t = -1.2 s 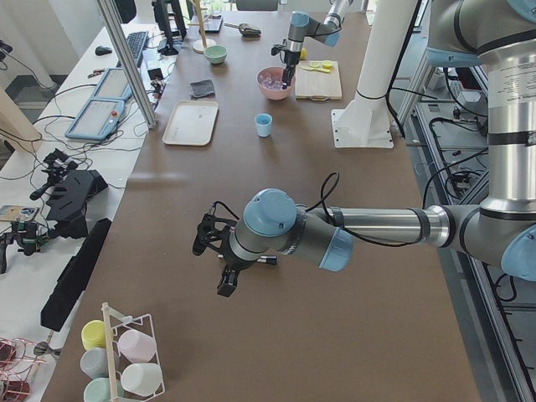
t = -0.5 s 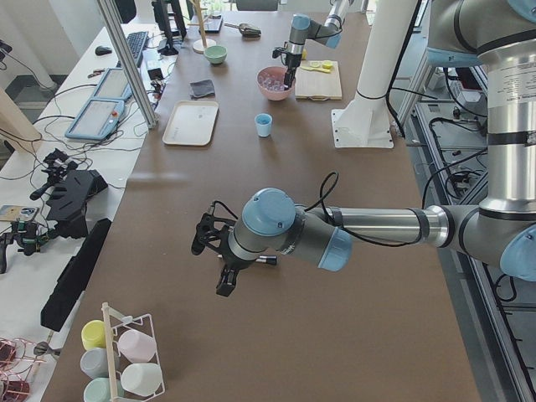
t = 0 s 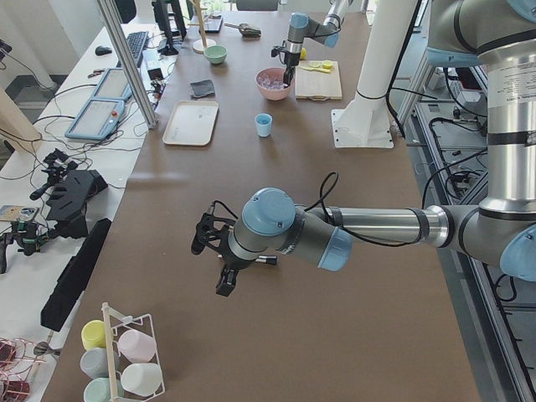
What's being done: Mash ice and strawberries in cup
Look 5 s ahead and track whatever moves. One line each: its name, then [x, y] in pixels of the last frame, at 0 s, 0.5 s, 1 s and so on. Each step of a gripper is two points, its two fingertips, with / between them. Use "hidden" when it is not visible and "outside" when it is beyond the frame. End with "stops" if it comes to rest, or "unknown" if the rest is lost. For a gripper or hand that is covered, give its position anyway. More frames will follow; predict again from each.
clear ice cube: [284, 86] [280, 83] [275, 80] [265, 83] [254, 91] [256, 101] [259, 112] [260, 116] hidden hidden hidden
left gripper: [223, 296]/[224, 290] [221, 294]/[223, 288] [220, 293]/[221, 287] [217, 290]/[219, 284] [215, 287]/[217, 281] [216, 290]/[217, 284] [216, 293]/[218, 287] [216, 294]/[218, 288] [217, 289]/[218, 283] [217, 274]/[219, 269] [218, 261]/[220, 255]
right gripper: [285, 88]/[285, 85] [280, 85]/[280, 82] [275, 82]/[275, 79] [265, 85]/[265, 82] [254, 93]/[254, 89] [256, 103]/[256, 100] [259, 114]/[259, 111] [260, 117]/[260, 114] [255, 96]/[255, 93] [248, 68]/[248, 65] [243, 44]/[243, 41]

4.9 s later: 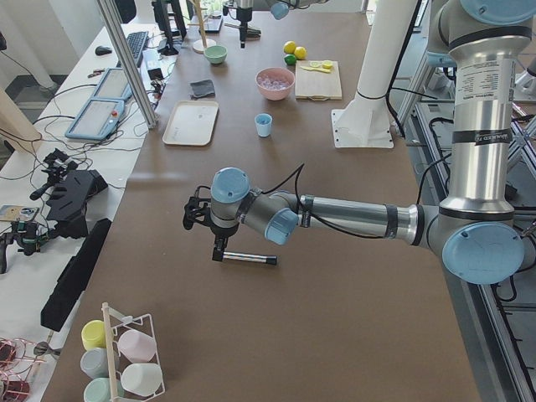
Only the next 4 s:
left gripper: [217, 260]/[219, 255] [223, 261]/[224, 255] [229, 261]/[229, 255] [226, 264]/[227, 258] [227, 266]/[228, 260] [229, 267]/[230, 262] [226, 267]/[227, 262] [218, 266]/[219, 260] [212, 265]/[213, 260]
right gripper: [243, 48]/[243, 45] [244, 32]/[244, 30] [244, 17]/[244, 14] [249, 11]/[249, 8] outside outside outside outside outside

